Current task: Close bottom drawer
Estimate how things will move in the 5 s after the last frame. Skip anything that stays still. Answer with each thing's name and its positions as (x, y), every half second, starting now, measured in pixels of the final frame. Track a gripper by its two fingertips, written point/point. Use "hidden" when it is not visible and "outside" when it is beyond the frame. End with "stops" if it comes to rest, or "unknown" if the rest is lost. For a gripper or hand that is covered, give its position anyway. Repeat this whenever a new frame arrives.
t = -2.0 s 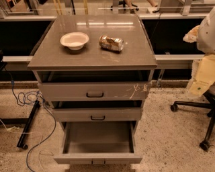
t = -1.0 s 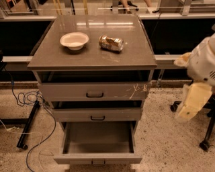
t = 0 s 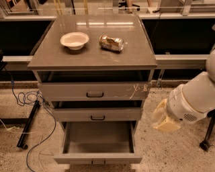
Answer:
robot gripper with yellow fingers: (152, 119)/(153, 127) (152, 120)/(153, 125) (148, 122)/(149, 126) (142, 126)/(142, 129) (135, 129)/(135, 132) (134, 130)/(135, 133) (132, 133)/(133, 136) (133, 138)/(133, 140) (127, 140)/(128, 142) (127, 141)/(127, 143) (125, 144)/(125, 146)

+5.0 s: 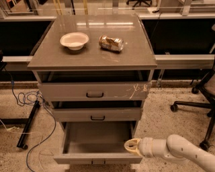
gray drawer with black handle: (98, 143) (98, 143) (98, 143) (98, 143) (98, 143) (98, 143) (98, 143) (98, 143) (98, 143) (99, 135) (99, 132)
robot gripper with yellow fingers: (125, 144)/(125, 146) (123, 148)/(123, 151) (122, 153)/(122, 155) (120, 157)/(120, 159) (116, 164)/(116, 166) (115, 170)/(115, 170) (115, 171)/(115, 171) (113, 170)/(112, 171) (110, 160)/(108, 171) (114, 147)/(107, 170) (113, 145)/(107, 166)

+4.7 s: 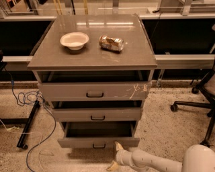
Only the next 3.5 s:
gray drawer with black handle: (99, 133) (99, 132) (99, 131) (99, 131) (99, 130) (99, 130) (99, 127) (99, 125)
robot gripper with yellow fingers: (115, 142)/(107, 170) (112, 147)/(107, 164) (109, 152)/(107, 158) (107, 146)/(107, 147) (106, 142)/(106, 144) (107, 140)/(106, 145) (110, 134)/(105, 149) (112, 129)/(105, 152)

